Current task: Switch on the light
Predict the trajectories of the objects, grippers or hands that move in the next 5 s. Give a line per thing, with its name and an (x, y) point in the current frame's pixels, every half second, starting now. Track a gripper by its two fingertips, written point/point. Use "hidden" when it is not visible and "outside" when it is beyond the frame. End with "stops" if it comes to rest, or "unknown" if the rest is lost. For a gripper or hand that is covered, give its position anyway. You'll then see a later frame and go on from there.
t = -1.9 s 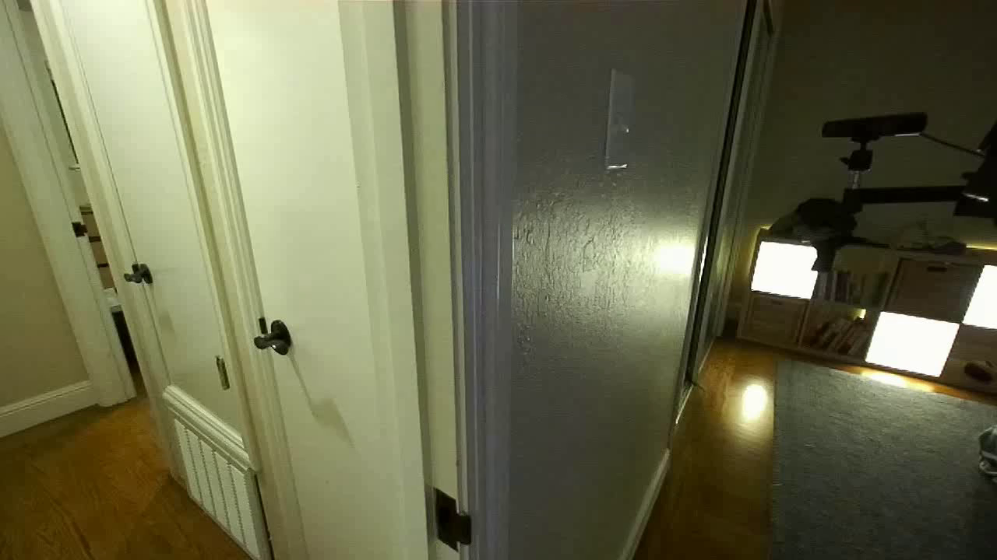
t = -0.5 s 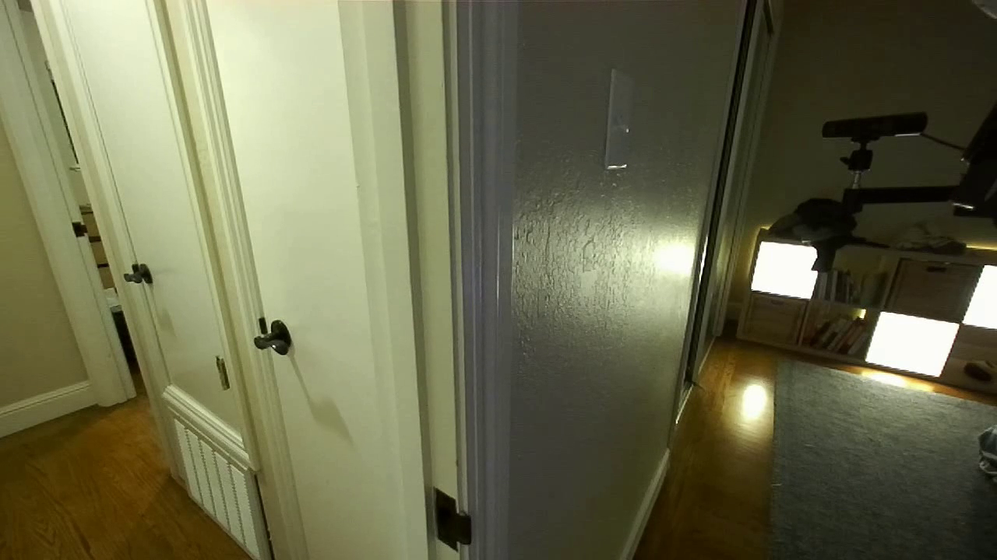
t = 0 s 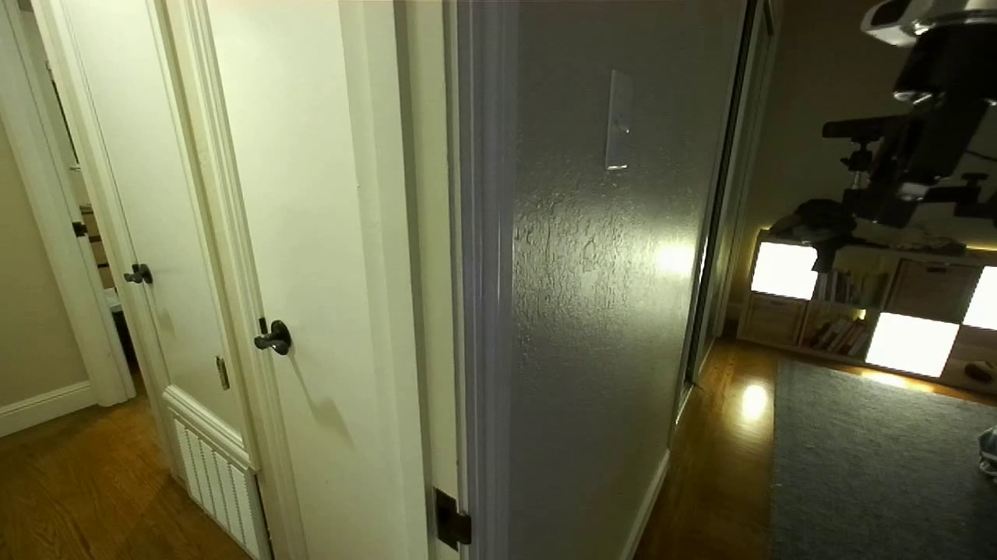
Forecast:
gripper: (867, 219)/(891, 227) (768, 225)/(752, 233) (762, 228)/(746, 236) (735, 241)/(712, 250) (701, 221)/(677, 225) (669, 189)/(658, 190) (660, 169)/(647, 170) (647, 147)/(639, 147) (641, 141)/(633, 140) (632, 142)/(627, 141) (632, 139)/(629, 138)

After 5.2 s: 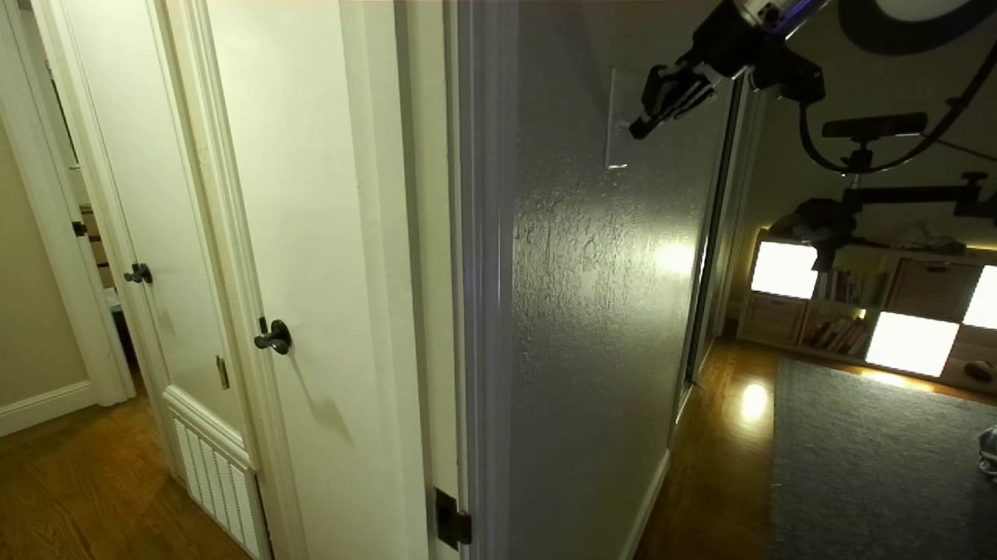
gripper: (636, 134)/(632, 133) (648, 107)/(645, 107) (640, 153)/(637, 152) (634, 153)/(631, 152) (634, 141)/(631, 140) (635, 136)/(632, 135) (635, 129)/(633, 129) (636, 130)/(633, 130) (636, 145)/(634, 145) (637, 138)/(635, 138) (633, 133)/(630, 133)

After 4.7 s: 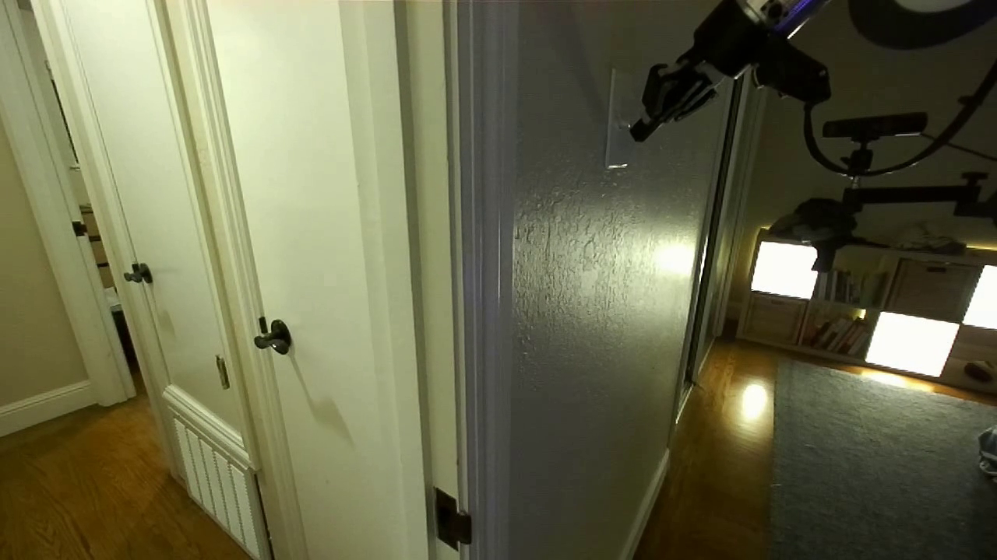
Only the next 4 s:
gripper: (635, 137)/(632, 136) (633, 134)/(630, 134) (626, 143)/(624, 142) (626, 143)/(624, 142) (631, 126)/(629, 126) (640, 104)/(638, 104) (647, 179)/(645, 179) (712, 221)/(707, 220) (797, 240)/(787, 243)

